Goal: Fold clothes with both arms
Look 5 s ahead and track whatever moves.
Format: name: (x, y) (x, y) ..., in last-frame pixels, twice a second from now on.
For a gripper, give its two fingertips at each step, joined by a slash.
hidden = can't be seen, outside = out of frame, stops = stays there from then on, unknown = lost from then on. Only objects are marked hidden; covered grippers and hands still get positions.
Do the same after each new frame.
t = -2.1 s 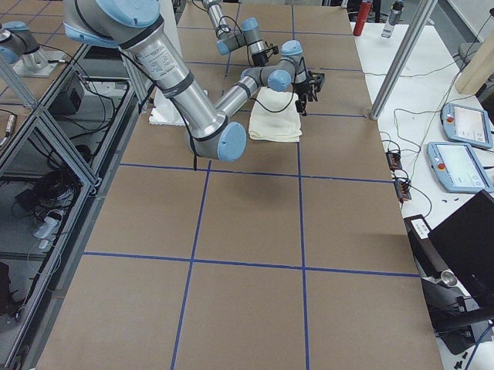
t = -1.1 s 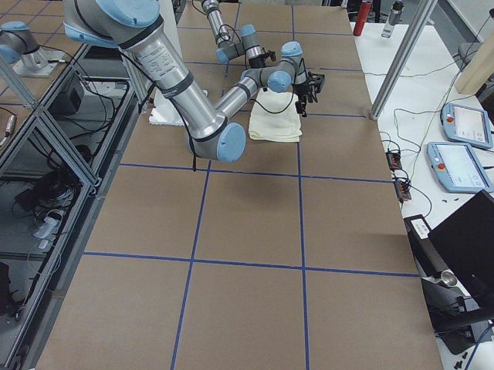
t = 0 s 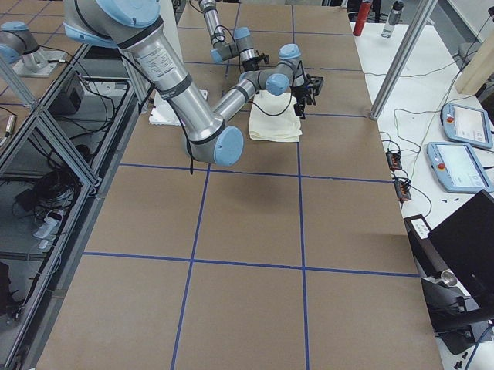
robot's left gripper: (259, 96)/(258, 95) (257, 88)/(254, 86) (257, 86)/(255, 83) (258, 90)/(256, 90) (260, 95)/(258, 95) (261, 96)/(260, 97) (264, 90)/(262, 90) (272, 70)/(269, 74) (279, 34)/(273, 41) outside/(279, 6) outside
robot's right gripper: (309, 106)/(303, 119) (309, 106)/(303, 119) (309, 106)/(303, 119) (309, 106)/(303, 119) (309, 106)/(303, 119) (309, 106)/(304, 119) (309, 105)/(304, 119) (310, 114)/(308, 130) (307, 152)/(311, 171) (285, 204)/(291, 228) (242, 240)/(243, 268)

